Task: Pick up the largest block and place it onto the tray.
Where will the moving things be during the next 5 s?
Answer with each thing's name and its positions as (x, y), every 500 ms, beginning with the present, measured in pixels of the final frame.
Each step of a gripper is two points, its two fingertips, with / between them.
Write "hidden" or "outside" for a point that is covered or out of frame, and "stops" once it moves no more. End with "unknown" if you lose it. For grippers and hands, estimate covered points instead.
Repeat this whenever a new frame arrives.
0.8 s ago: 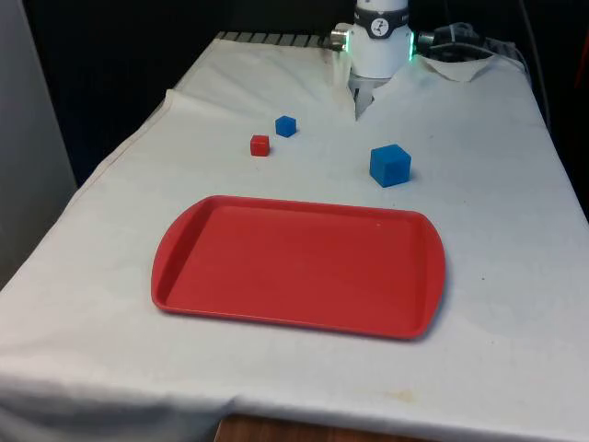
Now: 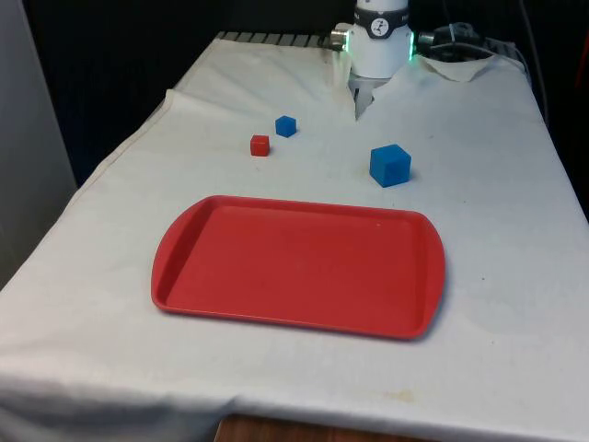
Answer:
black two-finger gripper: outside outside (365, 37)/(432, 37) (369, 60)/(434, 59) (372, 83)/(436, 81) (371, 104)/(432, 102) (367, 122)/(426, 122) (365, 141)/(422, 139) (365, 155)/(419, 153) (365, 167)/(416, 164) (371, 172)/(408, 168)

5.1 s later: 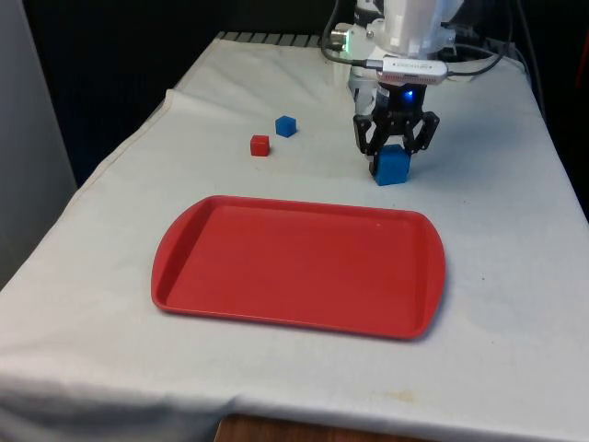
large blue block: (391, 165) (396, 152) (397, 142) (397, 132) (392, 142) (384, 157) (373, 176) (341, 211) (306, 227) (299, 235) (300, 240)
black two-finger gripper: (373, 173)/(406, 168) (376, 162)/(410, 157) (376, 153)/(413, 149) (376, 144)/(416, 140) (370, 153)/(411, 150) (362, 167)/(405, 166) (349, 186)/(393, 186) (318, 221)/(362, 223) (283, 237)/(327, 240) (277, 244)/(320, 247) (275, 245)/(323, 248)

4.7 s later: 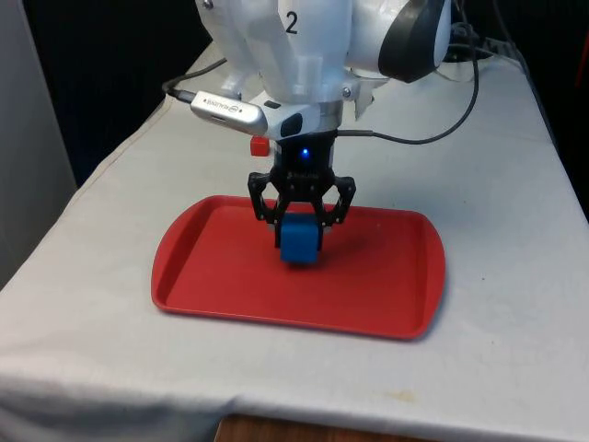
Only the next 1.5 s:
black two-finger gripper: (278, 247)/(320, 250) (273, 244)/(325, 247) (269, 242)/(330, 244) (265, 239)/(334, 242)

